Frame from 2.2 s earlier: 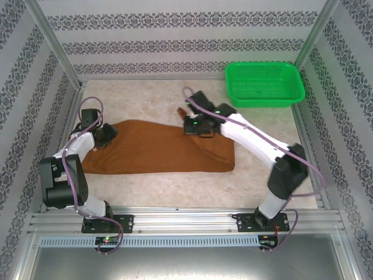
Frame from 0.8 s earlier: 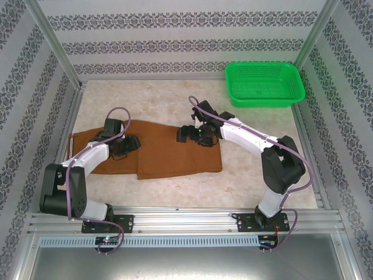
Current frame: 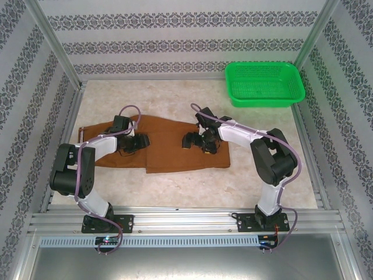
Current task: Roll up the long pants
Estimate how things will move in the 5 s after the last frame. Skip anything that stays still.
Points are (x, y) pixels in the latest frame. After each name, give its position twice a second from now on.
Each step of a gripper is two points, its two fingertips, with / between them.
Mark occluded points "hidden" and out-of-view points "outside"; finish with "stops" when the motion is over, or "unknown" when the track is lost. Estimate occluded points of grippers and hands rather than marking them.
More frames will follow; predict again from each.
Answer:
robot's left gripper: (140, 147)/(148, 143) (142, 146)/(151, 143) (144, 144)/(153, 142) (130, 150)/(140, 148) (127, 138)/(137, 134) (149, 142)/(157, 140) (157, 141)/(157, 141) (156, 131)/(158, 131) (154, 135)/(159, 134) (153, 137)/(159, 136) (156, 140)/(157, 139)
robot's right gripper: (185, 147)/(203, 152) (186, 148)/(203, 153) (186, 147)/(203, 153) (197, 145)/(212, 152) (199, 145)/(215, 152) stops

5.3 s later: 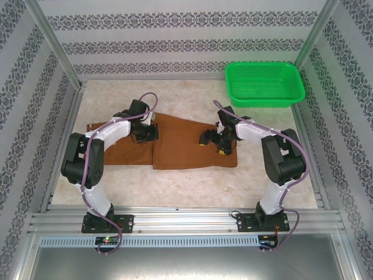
brown long pants: (161, 143) (148, 139) (139, 137) (135, 138) (136, 139) (136, 139) (135, 139) (139, 138) (164, 133) (171, 132) (171, 134)
robot's left gripper: (158, 138)/(158, 138) (132, 119)/(132, 119) (85, 113)/(85, 113) (76, 124)/(77, 123) (73, 128)/(78, 122) (113, 140)/(116, 137) (108, 140)/(110, 139) (112, 140)/(112, 140) (141, 114)/(141, 114) (165, 105)/(168, 104) (154, 86)/(169, 83)
robot's right gripper: (202, 145)/(218, 152) (211, 137)/(225, 146) (210, 128)/(224, 137) (203, 128)/(217, 136) (194, 125)/(209, 132) (191, 126)/(203, 130) (188, 121)/(188, 121) (197, 122)/(198, 122) (213, 145)/(214, 146) (197, 171)/(201, 170) (207, 134)/(215, 136)

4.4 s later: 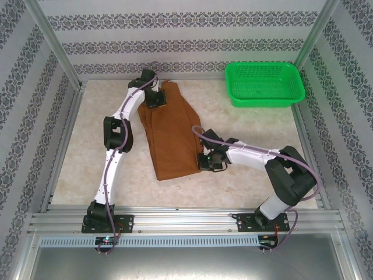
robot's left gripper: (163, 104)/(164, 104) (158, 91)/(176, 89) (145, 120)/(145, 120) (153, 107)/(158, 103) (158, 124)/(158, 124) (155, 130)/(158, 129) (158, 134)/(171, 139) (162, 166)/(172, 177) (162, 172)/(169, 184) (167, 174)/(167, 175) (181, 165)/(181, 165)
robot's right gripper: (201, 168)/(202, 168) (197, 144)/(217, 144) (207, 133)/(208, 133) (198, 127)/(198, 127) (197, 124)/(197, 124) (193, 128)/(194, 128) (208, 119)/(224, 124) (211, 130)/(227, 136) (210, 129)/(226, 136) (210, 129)/(225, 136) (216, 135)/(232, 142)

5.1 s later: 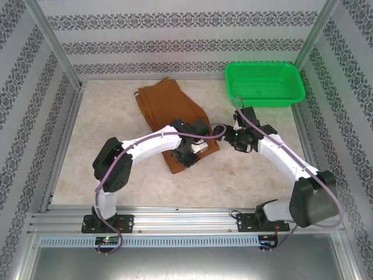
brown long pants: (176, 124) (178, 125) (179, 126) (181, 127) (181, 127) (181, 128) (182, 130) (187, 138) (189, 140) stops
robot's left gripper: (187, 165)/(187, 165) (191, 170)/(191, 170) (191, 169)/(191, 169) (199, 165)/(199, 165) (191, 166)/(197, 170) (188, 168)/(195, 180) (192, 168)/(192, 169) (205, 174)/(205, 174) (208, 177)/(209, 177) (206, 183)/(206, 184) (204, 185)/(205, 185)
robot's right gripper: (216, 136)/(232, 143) (209, 145)/(225, 153) (210, 143)/(225, 153) (221, 147)/(233, 160) (220, 152)/(221, 153) (219, 152)/(219, 153) (218, 149)/(220, 152) (227, 129)/(233, 135) (236, 145)/(236, 145) (232, 154)/(232, 154) (226, 157)/(227, 157)

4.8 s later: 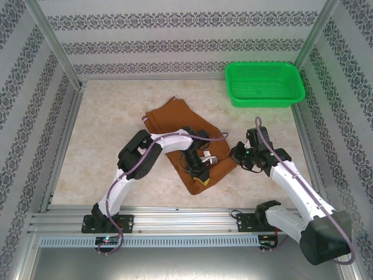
brown long pants: (190, 143) (190, 143) (181, 140) (179, 140) (179, 140) (177, 139) (176, 139) (176, 137) (176, 136) (177, 136) (179, 136)
robot's left gripper: (204, 185)/(205, 185) (204, 185)/(206, 185) (196, 183)/(198, 183) (194, 186)/(194, 186) (197, 183)/(197, 183) (196, 184)/(196, 184) (188, 169)/(192, 172) (190, 182)/(190, 182) (183, 180)/(183, 180) (175, 168)/(183, 179) (184, 172)/(188, 184)
robot's right gripper: (230, 155)/(230, 156) (224, 166)/(225, 166) (216, 164)/(216, 164) (219, 149)/(228, 155) (221, 155)/(221, 155) (213, 165)/(213, 165) (208, 166)/(209, 166) (207, 165)/(207, 166) (206, 165)/(207, 165) (205, 164)/(206, 164) (209, 165)/(210, 165)

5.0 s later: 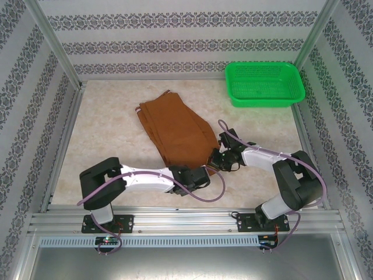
brown long pants: (179, 136) (181, 136) (183, 138) (188, 143) (188, 144) (184, 143) (180, 142) (178, 141) stops
robot's left gripper: (184, 173)/(188, 184) (189, 172)/(193, 182) (194, 175)/(195, 177) (202, 180)/(203, 180) (203, 175)/(204, 174) (198, 172)/(199, 172) (191, 160)/(195, 162) (185, 176)/(185, 176) (184, 172)/(190, 179) (181, 170)/(184, 182) (181, 162)/(184, 180)
robot's right gripper: (209, 165)/(210, 165) (211, 164)/(211, 164) (214, 159)/(217, 161) (225, 134)/(235, 140) (223, 151)/(224, 151) (211, 162)/(211, 162) (205, 162)/(205, 163) stops

